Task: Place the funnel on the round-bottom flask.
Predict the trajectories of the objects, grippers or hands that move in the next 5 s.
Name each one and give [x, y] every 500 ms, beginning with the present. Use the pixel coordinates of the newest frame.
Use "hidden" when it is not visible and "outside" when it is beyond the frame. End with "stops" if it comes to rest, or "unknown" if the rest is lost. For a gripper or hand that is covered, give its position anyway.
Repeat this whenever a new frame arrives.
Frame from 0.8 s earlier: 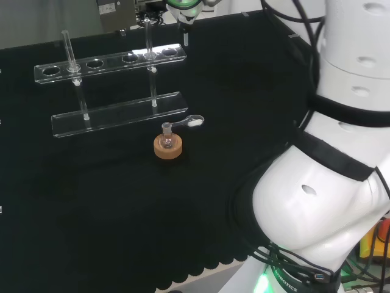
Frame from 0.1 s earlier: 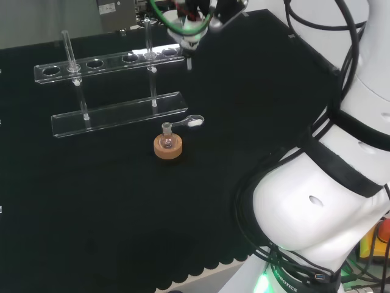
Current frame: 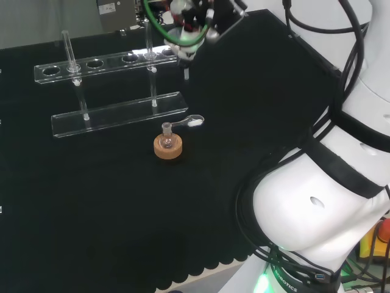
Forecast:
translucent plastic funnel: [183, 52] [175, 69] [167, 85] [164, 91] [161, 91] [159, 92] [160, 97] [160, 100] [161, 101] [162, 102] [162, 105]
robot's hand: [190, 44] [176, 68] [172, 78] [169, 86] [165, 85] [165, 87] [164, 93] [165, 96] [166, 96] [166, 97] [166, 100]

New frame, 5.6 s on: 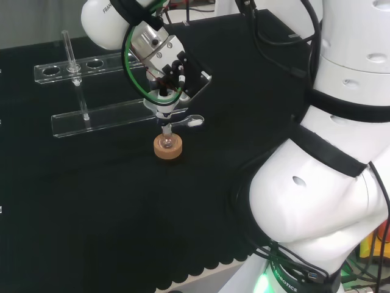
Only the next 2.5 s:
robot's hand: [166, 105] [167, 108] [167, 106] [164, 105] [164, 95] [186, 83]

